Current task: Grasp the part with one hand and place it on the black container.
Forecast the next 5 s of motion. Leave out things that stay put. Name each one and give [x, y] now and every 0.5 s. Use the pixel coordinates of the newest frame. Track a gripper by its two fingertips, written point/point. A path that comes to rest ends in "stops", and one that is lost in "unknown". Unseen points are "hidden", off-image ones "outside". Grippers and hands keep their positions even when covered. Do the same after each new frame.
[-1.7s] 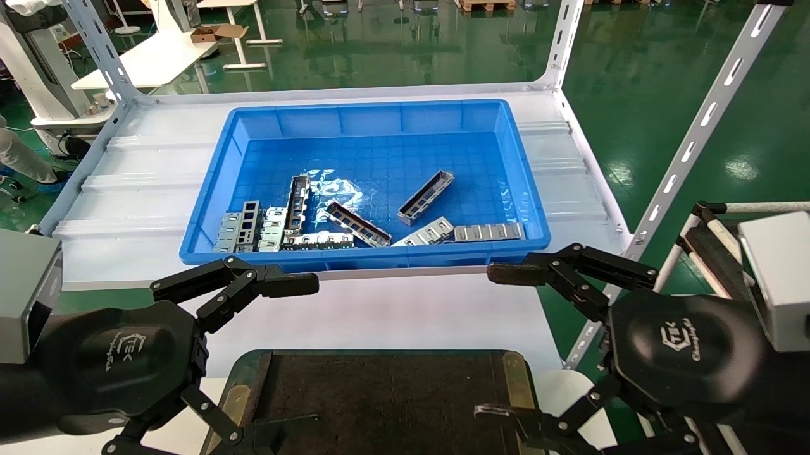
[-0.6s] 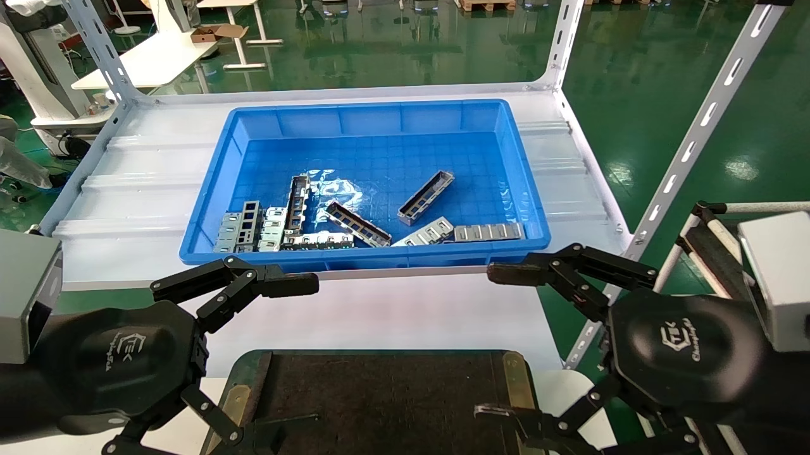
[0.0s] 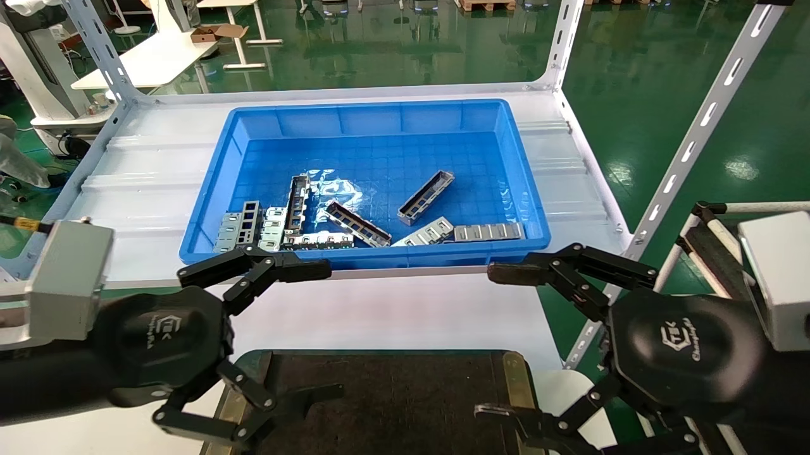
metal multi-port connector: [427, 197] [427, 197] [427, 197] [427, 197] [427, 197] [427, 197] [427, 197] [427, 196] [428, 195] [441, 163] [453, 179]
robot's left gripper: [327, 380]/[318, 282] [369, 319]/[350, 245] [404, 256]/[377, 203] [435, 217]/[404, 175] [442, 206]/[409, 171] [435, 206]/[401, 175] [436, 208]/[404, 182] [430, 211]/[407, 194] [424, 204]/[413, 196] [434, 177]/[425, 170] [439, 179]/[430, 170]
robot's right gripper: [487, 412]/[487, 270] [487, 412]/[487, 270] [487, 412]/[487, 270] [487, 412]/[487, 270] [487, 412]/[487, 270] [487, 412]/[487, 270] [482, 406]/[483, 273] [468, 380]/[471, 290] [460, 349]/[461, 314] [459, 335]/[459, 327] [459, 334]/[459, 327]

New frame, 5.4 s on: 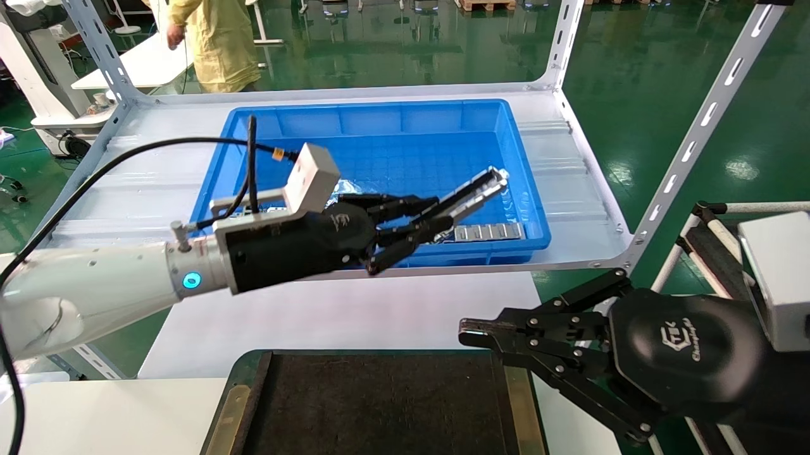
metal multi-port connector: [462, 202] [459, 289] [438, 385] [416, 391] [402, 383] [406, 383] [406, 387] [405, 391] [409, 392] stops
robot's left gripper: [439, 220]/[431, 209] [436, 312]/[428, 298] [425, 395]/[416, 385] [409, 404]/[399, 399] [403, 397]/[393, 395] [408, 395]/[397, 395] [407, 402]/[397, 402] [405, 409]/[395, 409] [409, 406]/[394, 406] [418, 395]/[391, 392] [421, 413]/[384, 392]
robot's right gripper: [459, 334]/[459, 327] [459, 334]/[459, 327] [459, 334]/[459, 327] [459, 334]/[459, 327] [459, 334]/[459, 327] [459, 334]/[459, 327] [459, 334]/[459, 327] [459, 334]/[459, 327] [459, 341]/[460, 321] [464, 368]/[466, 299] [478, 399]/[479, 278]

